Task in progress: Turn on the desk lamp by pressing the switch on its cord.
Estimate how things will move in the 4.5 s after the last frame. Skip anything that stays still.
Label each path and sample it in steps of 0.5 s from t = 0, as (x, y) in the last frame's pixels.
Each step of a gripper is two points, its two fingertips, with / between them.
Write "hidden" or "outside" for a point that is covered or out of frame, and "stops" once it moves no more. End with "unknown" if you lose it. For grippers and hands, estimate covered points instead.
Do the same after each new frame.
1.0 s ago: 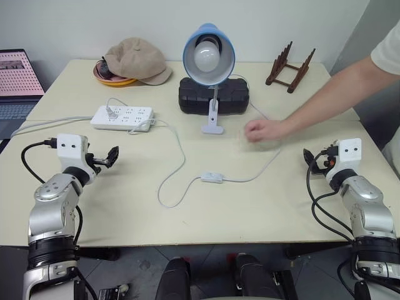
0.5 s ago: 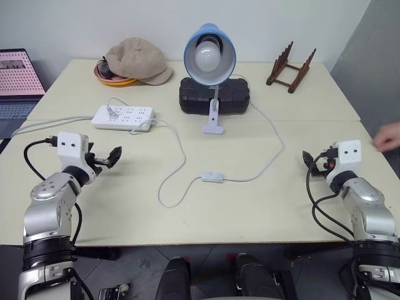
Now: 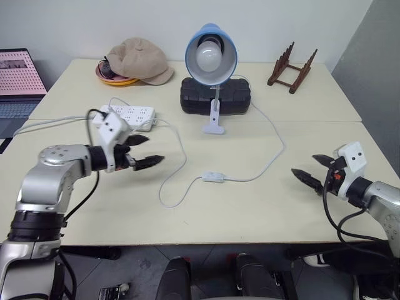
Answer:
white inline cord switch: (212, 178) (212, 178) (213, 176) (222, 168) (242, 150) (245, 148) (245, 149) (244, 149) (223, 154) (228, 166)
left gripper: (164, 157)/(149, 139) (207, 182)/(206, 161) (210, 183)/(210, 166) (218, 175)/(216, 164) (240, 160)/(234, 150) (245, 158)/(238, 148) (245, 159)/(237, 149) (243, 160)/(236, 149) (221, 162)/(216, 151) (224, 176)/(222, 161)
right gripper: (291, 169)/(312, 156) (265, 204)/(279, 183) (266, 201)/(284, 185) (261, 186)/(277, 175) (244, 155)/(251, 158) (241, 145)/(245, 153) (239, 149)/(243, 154) (238, 151)/(241, 156) (261, 173)/(277, 165) (254, 183)/(272, 161)

